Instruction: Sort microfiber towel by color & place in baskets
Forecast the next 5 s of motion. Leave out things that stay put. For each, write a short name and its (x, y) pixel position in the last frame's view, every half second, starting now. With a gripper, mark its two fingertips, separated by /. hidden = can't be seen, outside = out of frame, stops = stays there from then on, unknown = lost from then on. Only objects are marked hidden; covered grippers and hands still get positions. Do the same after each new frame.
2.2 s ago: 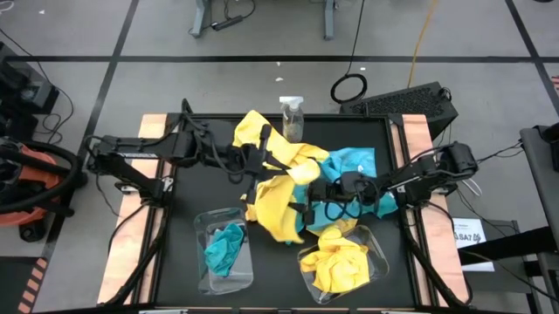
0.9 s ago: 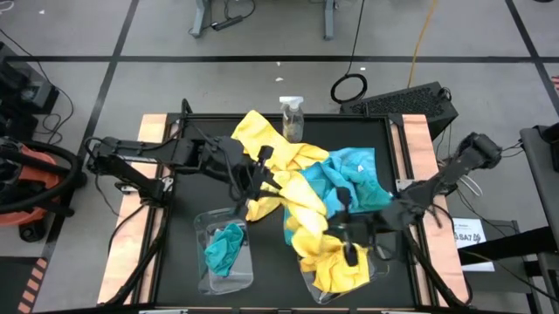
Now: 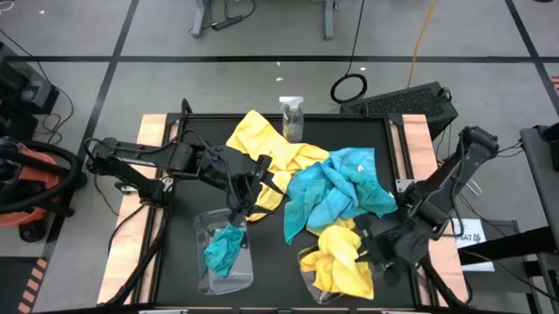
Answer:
yellow microfiber towel: (346, 260) (336, 265) (333, 262) (335, 262) (331, 260) (331, 254) stops
teal microfiber towel: (303, 207) (303, 207) (303, 207) (303, 207) (303, 207) (303, 207) (303, 207) (303, 207) (304, 207) (304, 203) (300, 185)
robot's left gripper: (284, 195)/(276, 213) (285, 192)/(277, 210) (289, 196)/(281, 213) (287, 193)/(280, 210) (287, 191)/(280, 208) (292, 192)/(286, 208) (304, 198)/(297, 213) (312, 193)/(306, 207) (317, 193)/(315, 198) (311, 190)/(311, 191) (296, 168)/(296, 168)
robot's right gripper: (348, 262)/(348, 262) (329, 276)/(329, 276) (319, 271)/(319, 271) (323, 268)/(321, 264) (338, 275)/(332, 265) (349, 275)/(349, 275) (350, 269)/(349, 267) (348, 274)/(344, 262) (347, 271)/(343, 258) (347, 270)/(343, 259) (345, 266)/(341, 256)

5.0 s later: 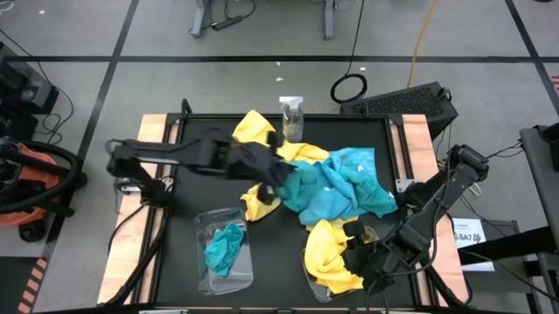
teal microfiber towel: (300, 185) (256, 204) (233, 219) (226, 232) (226, 239) (231, 237) (224, 236) (219, 236) (226, 240) stops
robot's left gripper: (296, 168)/(296, 168) (252, 173)/(252, 173) (221, 196)/(221, 196) (209, 214)/(209, 214) (219, 225)/(219, 225) (217, 223)/(217, 223) (200, 210)/(200, 210) (209, 218)/(209, 218) (220, 226)/(220, 226) (230, 232)/(230, 233) (235, 233)/(233, 238)

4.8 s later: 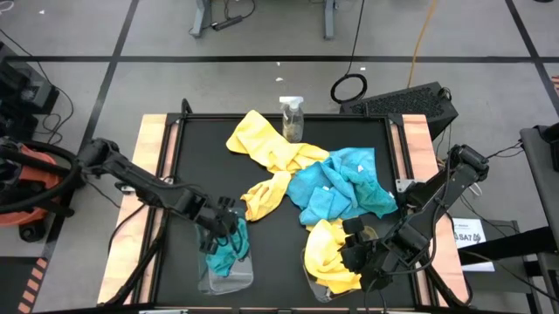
light blue microfiber towel: (317, 193) (317, 193) (317, 193) (317, 193) (317, 193) (317, 193) (317, 193) (318, 193) (320, 194) (312, 188) (308, 186)
robot's left gripper: (232, 234)/(231, 235) (235, 229)/(231, 241) (237, 230)/(231, 245) (249, 204)/(243, 220) (263, 183)/(259, 198) (293, 173)/(291, 188) (300, 169)/(302, 181) (301, 182)/(301, 186) (309, 192)/(309, 193) (304, 174)/(304, 174) (297, 166)/(297, 166)
robot's right gripper: (341, 261)/(338, 252) (341, 261)/(338, 252) (340, 257)/(338, 247) (339, 241)/(337, 227) (345, 226)/(346, 208) (345, 227)/(347, 210) (344, 231)/(346, 214) (344, 233)/(345, 216) (343, 233)/(345, 217) (340, 224)/(343, 208) (324, 214)/(331, 198)

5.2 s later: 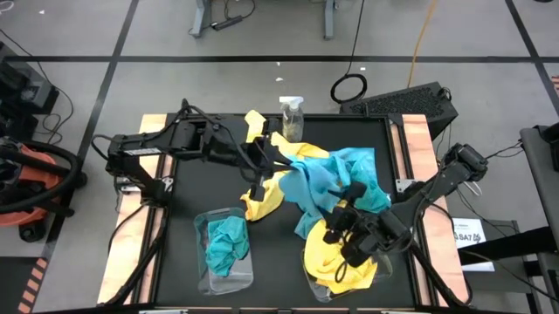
light blue microfiber towel: (307, 187) (293, 199) (288, 204) (275, 225) (281, 234) (284, 235) (285, 230) (275, 217) (256, 218) (226, 242) (222, 250)
robot's left gripper: (299, 168)/(299, 168) (297, 182)/(297, 182) (284, 199)/(284, 199) (262, 200)/(258, 211) (271, 203)/(263, 226) (289, 228)/(276, 252) (288, 217)/(283, 231) (275, 208)/(275, 208) (239, 211)/(239, 211) (219, 239)/(219, 239) (212, 251)/(212, 252)
robot's right gripper: (318, 205)/(326, 190) (293, 201)/(299, 186) (286, 192)/(286, 192) (279, 205)/(279, 205) (280, 221)/(280, 221) (286, 221)/(286, 221) (287, 221)/(287, 221) (292, 221)/(293, 219) (296, 219)/(300, 203) stops

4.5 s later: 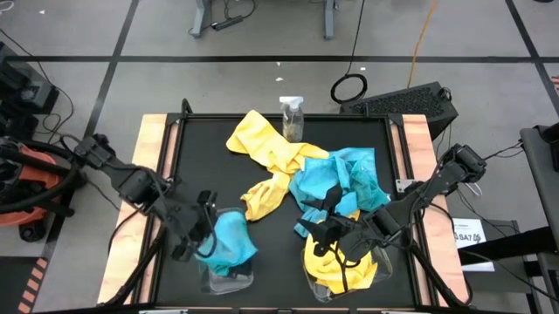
robot's left gripper: (219, 239)/(219, 239) (212, 251)/(212, 252) (218, 253)/(218, 253) (226, 245)/(226, 245) (229, 247)/(229, 248) (227, 246)/(225, 255) (225, 230)/(219, 250) (230, 227)/(227, 240) (230, 241)/(230, 242) stops
robot's right gripper: (298, 218)/(302, 202) (299, 217)/(302, 202) (299, 217)/(302, 203) (299, 220)/(301, 206) (299, 220)/(302, 206) (300, 222)/(302, 208) (300, 222)/(302, 208) (301, 223)/(302, 209) (303, 224)/(305, 210) (305, 228)/(306, 214) (306, 229)/(306, 215)

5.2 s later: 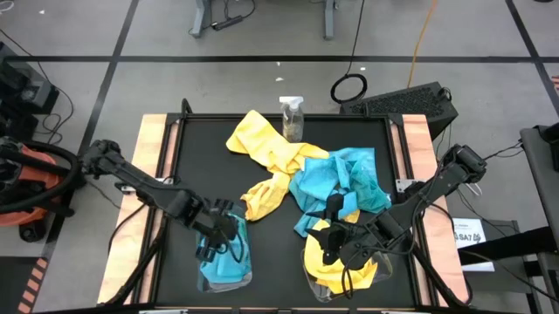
light blue microfiber towel: (318, 181) (318, 181) (318, 181) (318, 181) (318, 181) (317, 181) (316, 181) (308, 188) (294, 207) (287, 220) (287, 223)
robot's left gripper: (231, 233)/(227, 243) (235, 217)/(230, 229) (246, 204)/(242, 218) (259, 199)/(255, 212) (263, 200)/(259, 213) (263, 200)/(259, 213) (264, 198)/(259, 211) (271, 197)/(268, 210) (283, 185)/(280, 207) (299, 210)/(285, 233) (294, 221)/(287, 231)
robot's right gripper: (306, 228)/(306, 214) (305, 226)/(306, 212) (309, 210)/(311, 196) (330, 196)/(330, 182) (326, 203)/(326, 190) (321, 198)/(322, 186) (320, 185)/(320, 184) (308, 184)/(308, 184) (306, 203)/(306, 203) (297, 214)/(297, 214) (297, 215)/(297, 215)

